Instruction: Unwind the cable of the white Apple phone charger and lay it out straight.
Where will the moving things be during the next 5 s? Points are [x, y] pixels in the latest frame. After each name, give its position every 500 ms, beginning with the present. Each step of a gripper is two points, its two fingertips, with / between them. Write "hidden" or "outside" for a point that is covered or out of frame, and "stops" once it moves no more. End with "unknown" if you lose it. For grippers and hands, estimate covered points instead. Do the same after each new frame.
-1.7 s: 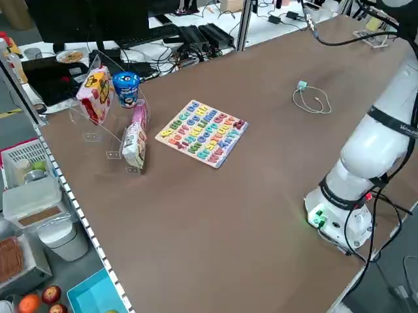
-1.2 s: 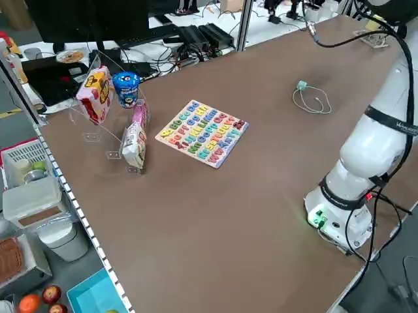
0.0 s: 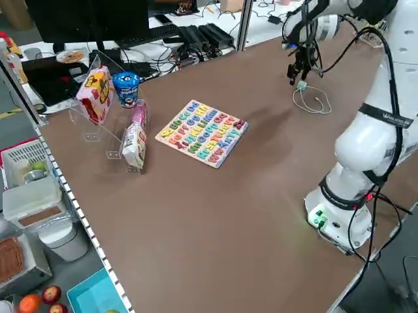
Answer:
robot's left gripper: [302, 80]/[292, 85] [301, 94]/[293, 98] [301, 96]/[293, 100] [299, 97]/[291, 101] [299, 97]/[292, 101] [299, 100]/[292, 104] [301, 101]/[294, 105] [302, 103]/[296, 106] [301, 106]/[297, 108] stops

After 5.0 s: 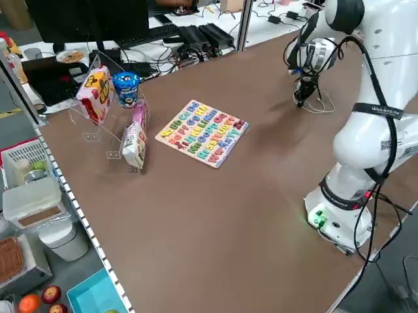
white phone charger with cable: [313, 98] [312, 97] [312, 95] [312, 94] [313, 94] [315, 93] [324, 92] [330, 92] [331, 94] [332, 96] [333, 97]
robot's left gripper: [299, 106]/[299, 106] [298, 99]/[298, 99] [298, 91]/[298, 91] [304, 87]/[304, 88] [304, 83]/[303, 82] [317, 76]/[317, 76] [347, 72]/[347, 72] [376, 71]/[376, 71] [394, 74]/[394, 74] [397, 78]/[397, 78] [400, 81]/[400, 81]
robot's right gripper: [333, 35]/[317, 31] [333, 35]/[317, 31] [333, 36]/[317, 32] [330, 47]/[314, 43] [329, 47]/[313, 44] [329, 47]/[313, 44] [324, 55]/[308, 52] [323, 58]/[306, 55] [322, 60]/[306, 57] [320, 69]/[303, 67] [315, 76]/[299, 75]

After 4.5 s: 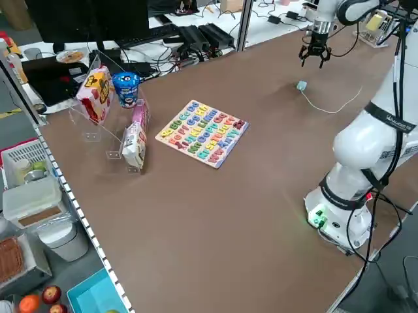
robot's left gripper: [397, 78]/[397, 78] [400, 81]/[400, 81] [405, 83]/[404, 83] [410, 86]/[409, 85] [411, 88]/[410, 88] [412, 89]/[411, 89] [412, 89]/[411, 89] [412, 89]/[411, 89] [410, 89]/[410, 89] stops
robot's right gripper: [320, 69]/[303, 67] [315, 76]/[299, 75] [314, 83]/[298, 81] [315, 85]/[298, 83] [312, 85]/[296, 82] [312, 87]/[296, 84] [311, 87]/[296, 84] [310, 89]/[296, 87] [305, 89]/[298, 87] [304, 86]/[296, 85] [299, 72]/[292, 72]

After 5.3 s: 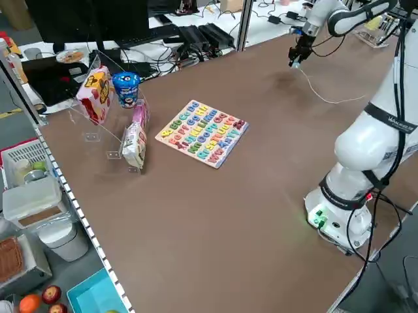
white phone charger with cable: [331, 89] [329, 85] [326, 82] [323, 78] [323, 78] [322, 79] [322, 79] [321, 89] [320, 99] stops
robot's left gripper: [400, 83]/[400, 83] [398, 83]/[398, 83] [400, 84]/[399, 84] [399, 84]/[399, 84] [395, 83]/[395, 82] [390, 84]/[389, 84] [397, 86]/[396, 86] [402, 85]/[392, 84] [403, 71]/[387, 70] [361, 45]/[350, 48] [319, 19]/[313, 24]
robot's right gripper: [296, 66]/[290, 66] [291, 60]/[286, 60] [287, 58]/[282, 58] [284, 59]/[280, 60] [284, 61]/[280, 61] [285, 60]/[279, 60] [286, 56]/[279, 56] [294, 41]/[286, 44] [299, 37]/[294, 40] [308, 30]/[303, 33] [332, 8]/[328, 10]

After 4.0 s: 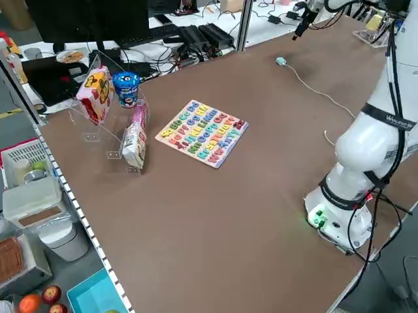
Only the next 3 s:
robot's left gripper: [403, 71]/[387, 70] [361, 45]/[350, 48] [319, 19]/[313, 24] [288, 20]/[281, 24] [258, 24]/[246, 29] [250, 17]/[234, 22] outside/[237, 2]
robot's right gripper: [299, 37]/[294, 40] [308, 30]/[303, 33] [332, 8]/[328, 10] outside outside outside outside

